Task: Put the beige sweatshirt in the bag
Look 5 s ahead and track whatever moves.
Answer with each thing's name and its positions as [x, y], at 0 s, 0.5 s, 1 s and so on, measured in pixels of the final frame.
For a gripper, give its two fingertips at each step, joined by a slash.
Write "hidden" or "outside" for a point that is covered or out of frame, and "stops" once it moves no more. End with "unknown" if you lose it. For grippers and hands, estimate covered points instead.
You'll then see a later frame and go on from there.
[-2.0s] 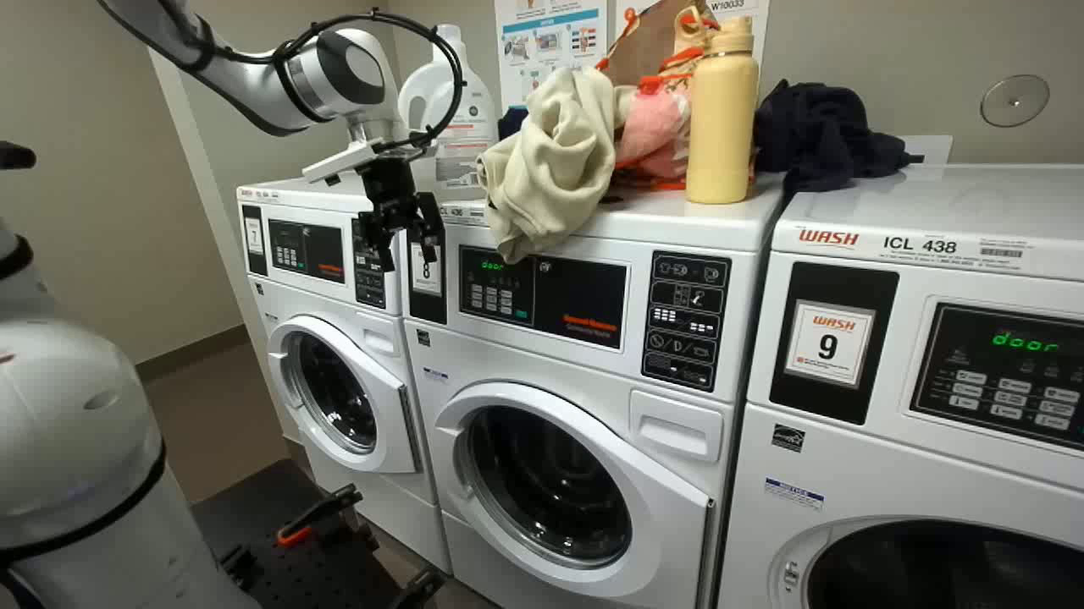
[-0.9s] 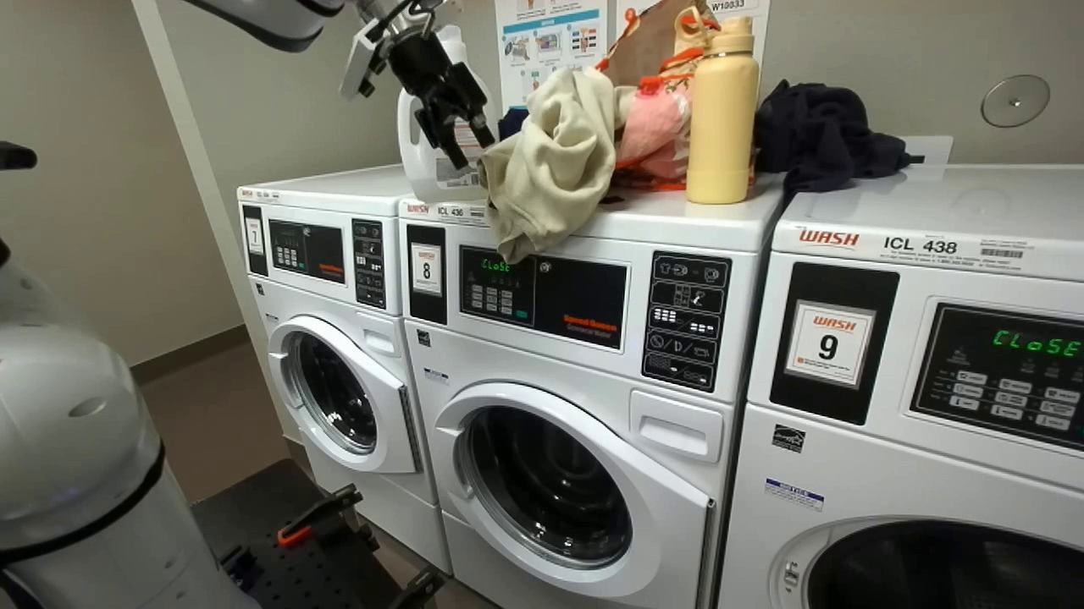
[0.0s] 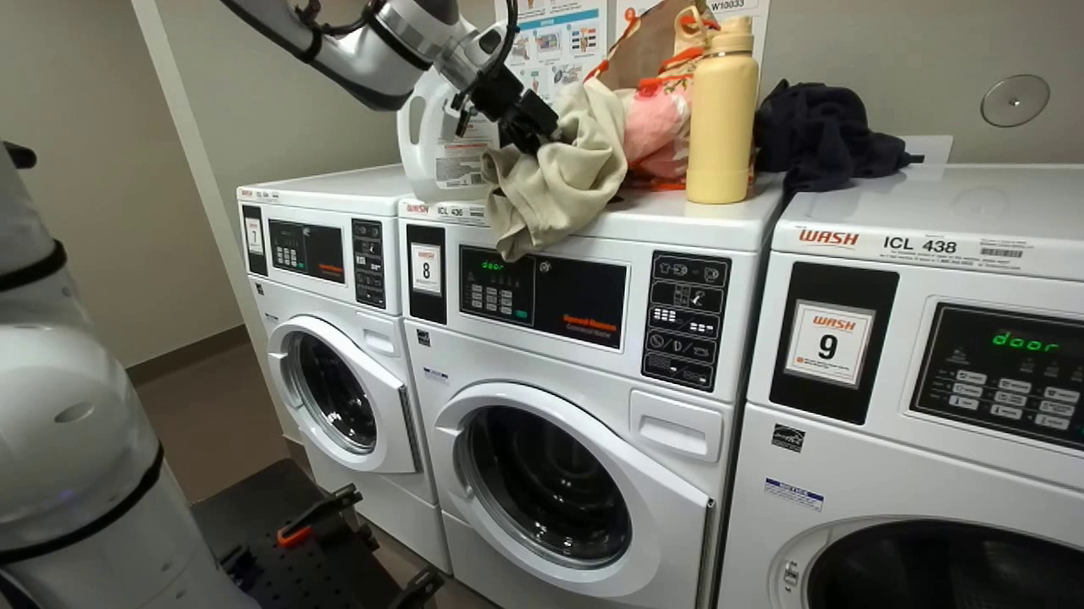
beige sweatshirt: [557, 173] [556, 176] [556, 174] [557, 154] [559, 131] [561, 91] [573, 81] [578, 68] [585, 54] stops
gripper: [568, 152]/[550, 164] [567, 181]/[552, 187] [563, 181]/[558, 183] [564, 158]/[562, 158] [577, 80]/[575, 81] outside outside outside outside outside outside

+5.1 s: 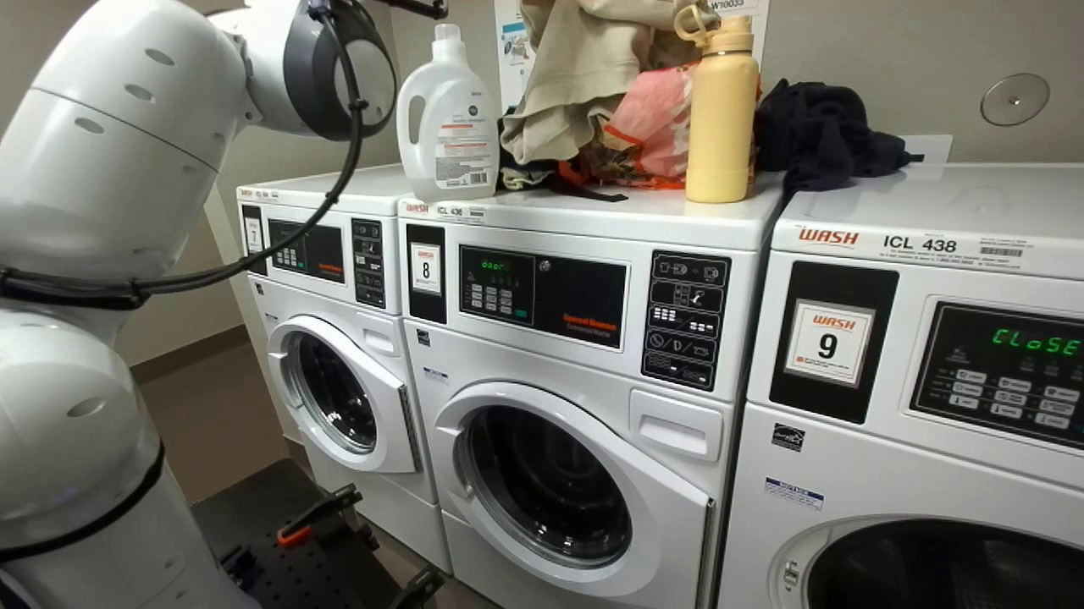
beige sweatshirt: [588, 54] [596, 57] [597, 57] [598, 57] [600, 49] [605, 40] [606, 37] [606, 43] [606, 54] stops

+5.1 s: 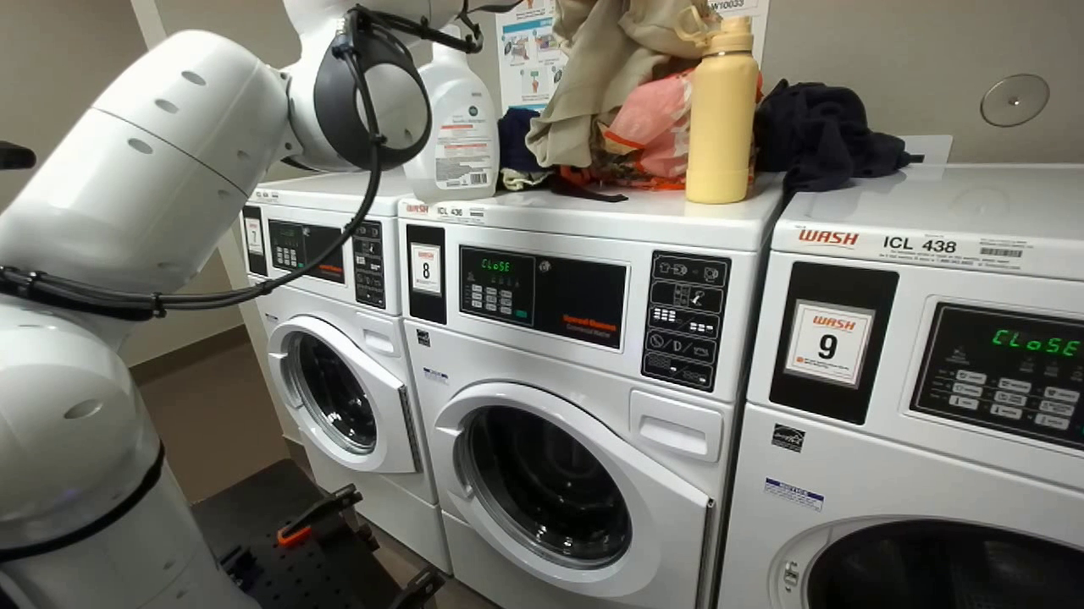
beige sweatshirt: [606, 56] [609, 56] [611, 57] [609, 68] [606, 79] stops
gripper: outside outside outside outside outside outside outside outside outside [590, 6]/[539, 8] [574, 49]/[525, 46]

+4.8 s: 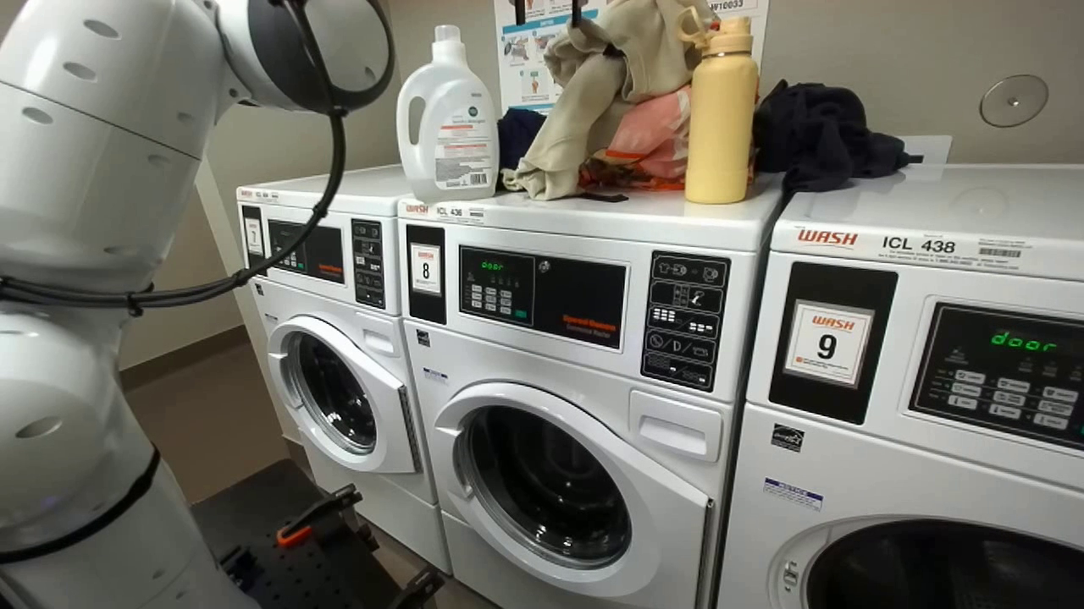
beige sweatshirt: [605, 85] [605, 85] [608, 85] [615, 77] [631, 57] [659, 40] [669, 44] [656, 44] [623, 71] stops
gripper: [574, 27]/[523, 25] [582, 83]/[535, 81] [612, 96]/[568, 102] [614, 98]/[596, 101] [638, 49]/[633, 50] [662, 17]/[658, 18] [681, 7]/[666, 12] outside outside outside [626, 33]/[583, 37]

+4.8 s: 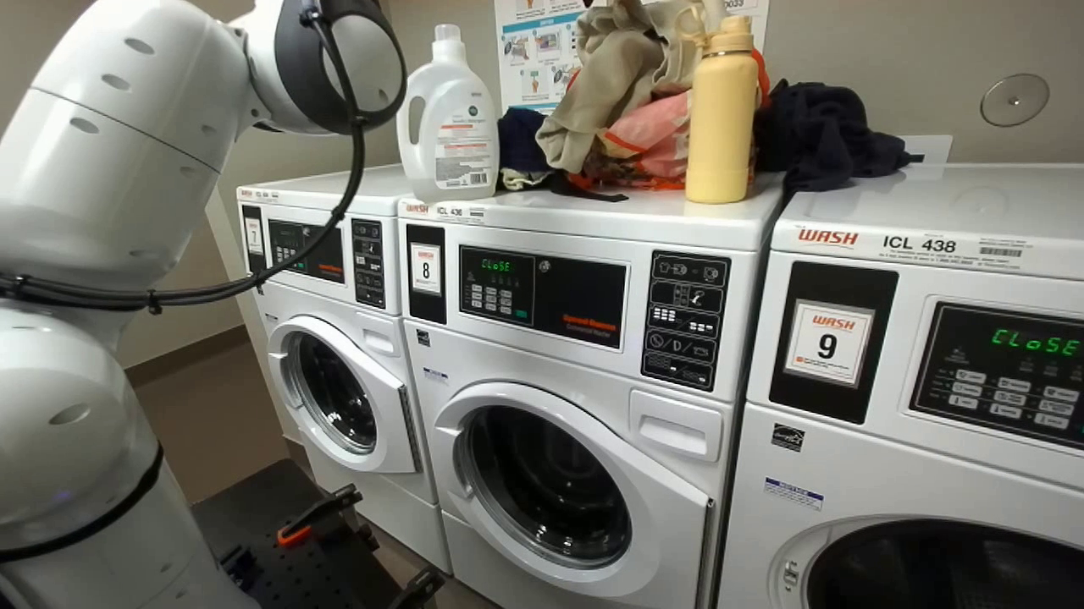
beige sweatshirt: [620, 74] [620, 86] [622, 86] [624, 86] [627, 86] [644, 61] [666, 47] stops
gripper: outside/[591, 3] [614, 71]/[573, 70] [607, 91]/[565, 91] [609, 110]/[568, 110] [615, 116]/[595, 118] [631, 84]/[627, 85] [658, 37]/[654, 38] [678, 13]/[675, 14] outside [646, 6]/[642, 6] [642, 16]/[625, 14]

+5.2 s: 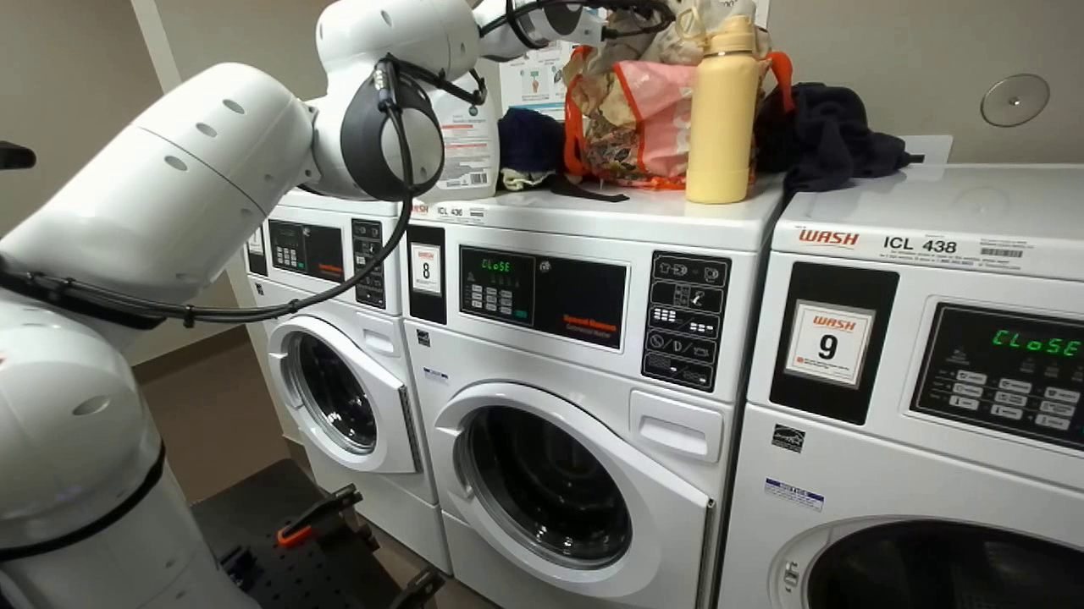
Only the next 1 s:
beige sweatshirt: [671, 49] [649, 53] [647, 54]
gripper: [647, 11]/[621, 8] outside outside

